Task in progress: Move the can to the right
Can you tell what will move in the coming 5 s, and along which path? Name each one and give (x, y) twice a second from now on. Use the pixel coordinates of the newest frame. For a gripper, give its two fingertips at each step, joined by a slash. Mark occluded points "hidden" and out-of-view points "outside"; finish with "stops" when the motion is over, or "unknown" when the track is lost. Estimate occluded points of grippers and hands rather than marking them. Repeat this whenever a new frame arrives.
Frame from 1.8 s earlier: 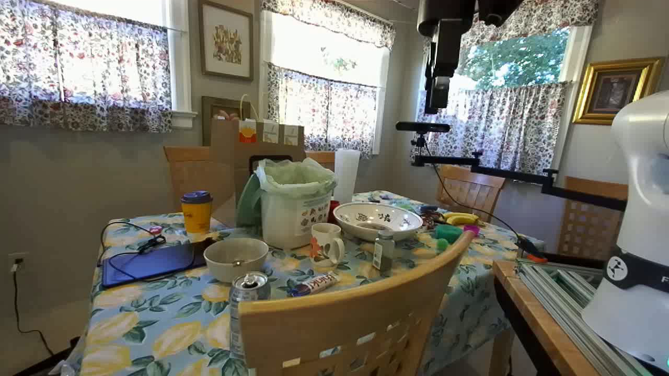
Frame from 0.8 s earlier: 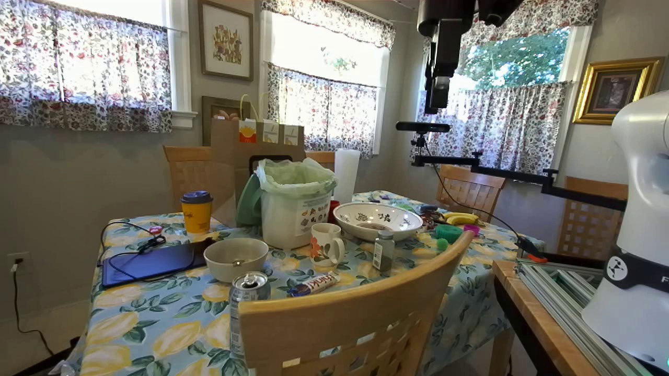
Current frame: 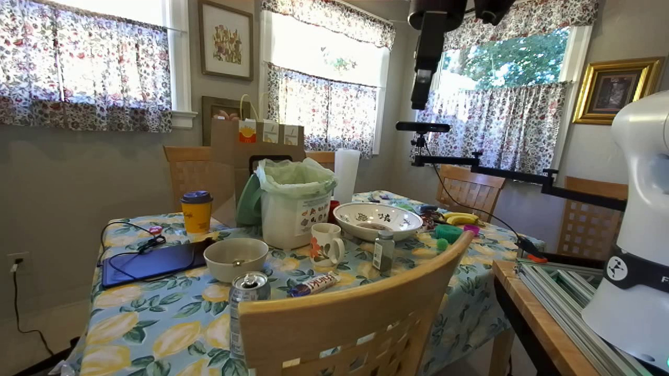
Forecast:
gripper: (418, 110)/(419, 103) (370, 117)/(345, 108) (345, 142)/(305, 138) (345, 150)/(301, 150) (345, 151)/(302, 151) (346, 167)/(303, 170) (332, 185)/(288, 191) (304, 206)/(253, 216) (288, 218)/(237, 227) (286, 242)/(234, 255) (282, 255)/(229, 268)

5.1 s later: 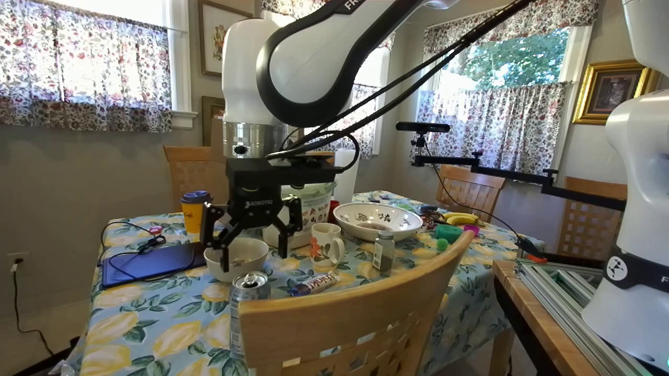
silver drink can: (250, 316) (250, 316) (250, 316) (250, 316) (250, 316) (250, 316) (248, 316) (246, 307) (244, 287) (242, 266) (251, 249)
gripper: (281, 257)/(228, 269) (281, 258)/(229, 271) (284, 258)/(232, 273) (288, 257)/(238, 270) (285, 264)/(234, 277) (277, 271)/(225, 283) (272, 278)/(223, 290) (258, 277)/(224, 284) (258, 275)/(225, 282) (259, 237)/(228, 239) (265, 217)/(234, 218)

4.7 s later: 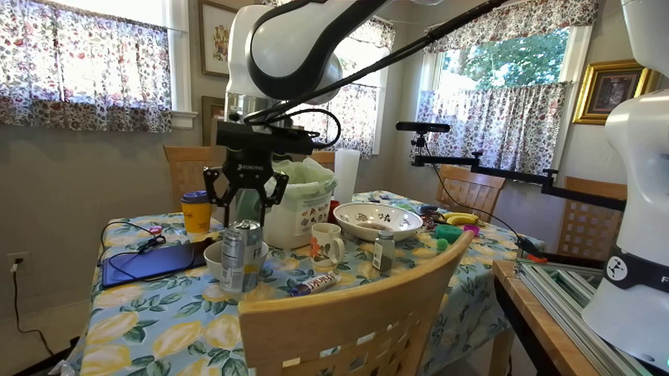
silver drink can: (241, 257) (260, 242) (279, 228) (287, 228) (293, 231) (295, 239) (295, 249) (295, 258) stops
gripper: (259, 225)/(229, 226) (274, 208)/(245, 208) (294, 198)/(267, 199) (306, 199)/(281, 199) (310, 205)/(287, 203) (311, 218)/(289, 215) (311, 229)/(289, 226) (309, 236)/(287, 233) (308, 230)/(273, 225) (286, 214)/(245, 206) (268, 209)/(214, 198)

